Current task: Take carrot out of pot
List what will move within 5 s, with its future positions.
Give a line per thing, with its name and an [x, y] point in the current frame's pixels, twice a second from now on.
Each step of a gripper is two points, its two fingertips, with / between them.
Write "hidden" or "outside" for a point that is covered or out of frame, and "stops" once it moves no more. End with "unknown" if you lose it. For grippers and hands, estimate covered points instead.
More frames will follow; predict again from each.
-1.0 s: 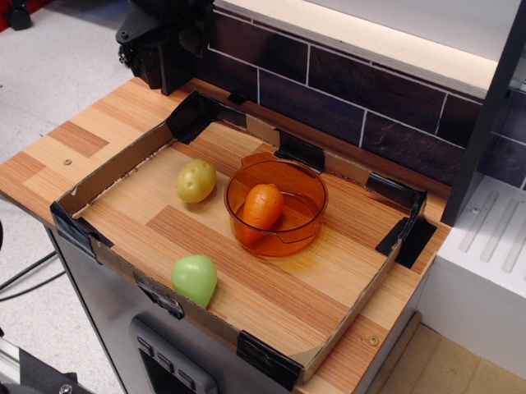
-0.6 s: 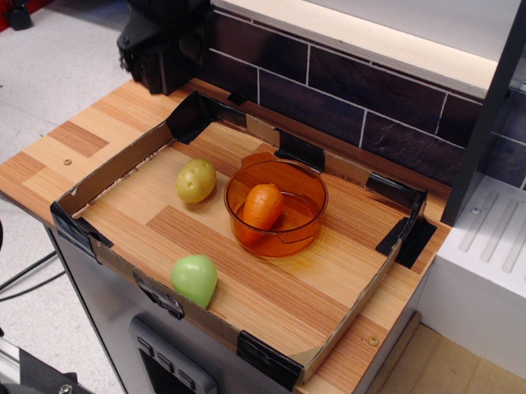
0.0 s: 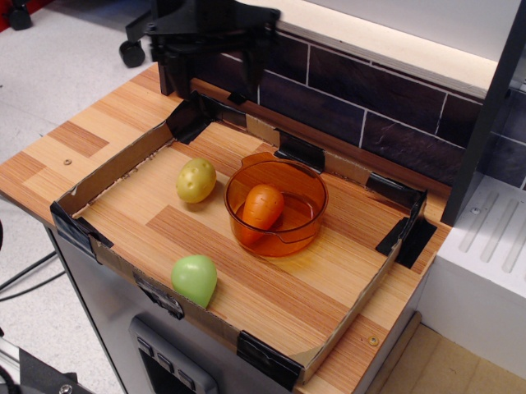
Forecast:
orange toy carrot: [260, 213] [260, 213] [260, 213] [260, 213] [260, 213] [263, 214] [268, 217] [266, 191] [262, 173] [267, 242] [279, 301]
black robot gripper: [182, 97]/[253, 89] [227, 118]/[296, 130] [245, 149]/[307, 167] [246, 173]/[304, 193] [246, 189]/[303, 209] [247, 200]/[299, 220] [250, 212]/[293, 228] [247, 187]/[293, 201] [242, 170]/[292, 183] [248, 234]/[297, 255] [262, 291]/[308, 320]

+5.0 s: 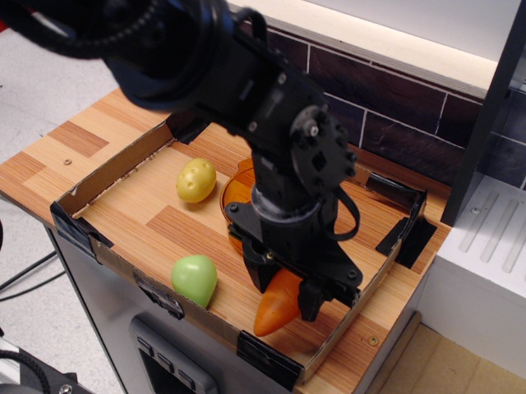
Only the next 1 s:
orange toy carrot: [279, 301] [304, 305] [312, 309]
black robot gripper: [262, 291]/[308, 320] [255, 295]/[320, 333] [259, 247]/[331, 281]

